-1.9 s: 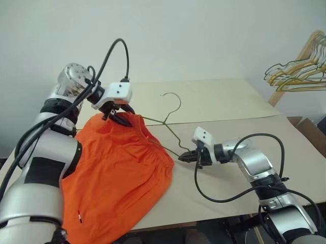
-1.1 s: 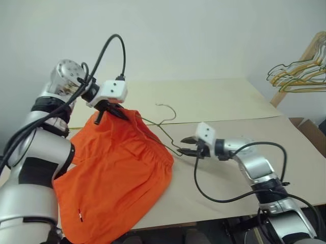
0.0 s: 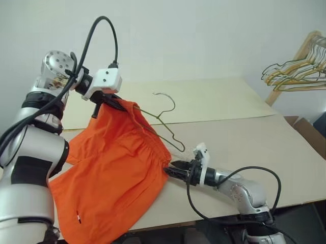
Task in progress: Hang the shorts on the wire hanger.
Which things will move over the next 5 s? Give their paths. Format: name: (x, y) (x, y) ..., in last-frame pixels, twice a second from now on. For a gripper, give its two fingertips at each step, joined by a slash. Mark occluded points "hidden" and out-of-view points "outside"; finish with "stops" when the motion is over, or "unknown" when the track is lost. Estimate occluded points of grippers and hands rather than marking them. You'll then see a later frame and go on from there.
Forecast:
orange shorts: (110, 170) (111, 170) (126, 167) (139, 167) (156, 165) (170, 158) (172, 156) (173, 156) (173, 157) (174, 158) (177, 160)
green wire hanger: (151, 123) (152, 121) (156, 118) (155, 121) (162, 121) (167, 119) (171, 119) (174, 118) (176, 119) (179, 120) (185, 123)
left gripper: (126, 110)/(128, 108) (127, 109)/(129, 106) (129, 106)/(131, 103) (130, 111)/(131, 108) (135, 114)/(136, 111) (139, 116)/(140, 112) (143, 115)/(144, 110) (146, 114)/(146, 109) (148, 117)/(148, 112) (150, 120)/(149, 115) (146, 124)/(145, 107)
right gripper: (164, 169)/(171, 163) (162, 167)/(164, 165) (178, 161)/(179, 159) (194, 156)/(195, 154) (212, 147)/(213, 145) (213, 125)/(214, 123) (204, 121)/(205, 118) (199, 124)/(201, 118) (197, 128)/(199, 121) (194, 132)/(198, 125) (201, 134)/(203, 130)

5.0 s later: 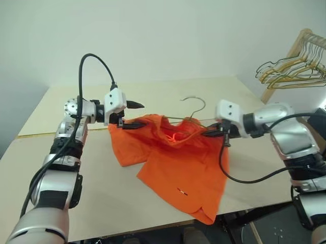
orange shorts: (177, 160) (187, 158) (225, 157) (261, 151) (296, 145) (310, 139) (313, 145) (314, 147) (314, 152) (315, 158) (315, 161)
green wire hanger: (185, 123) (204, 114) (258, 113) hidden hidden hidden hidden hidden hidden hidden hidden
left gripper: (146, 124)/(145, 107) (150, 116)/(144, 93) (168, 118)/(157, 94) (183, 114)/(170, 91) (198, 111)/(183, 89) (201, 116)/(187, 94) (199, 119)/(185, 97) (200, 118)/(185, 96) (199, 118)/(184, 96) (198, 119)/(183, 96) (190, 122)/(176, 99)
right gripper: (201, 134)/(203, 130) (216, 130)/(219, 126) (262, 136)/(265, 134) outside outside outside outside outside outside outside outside

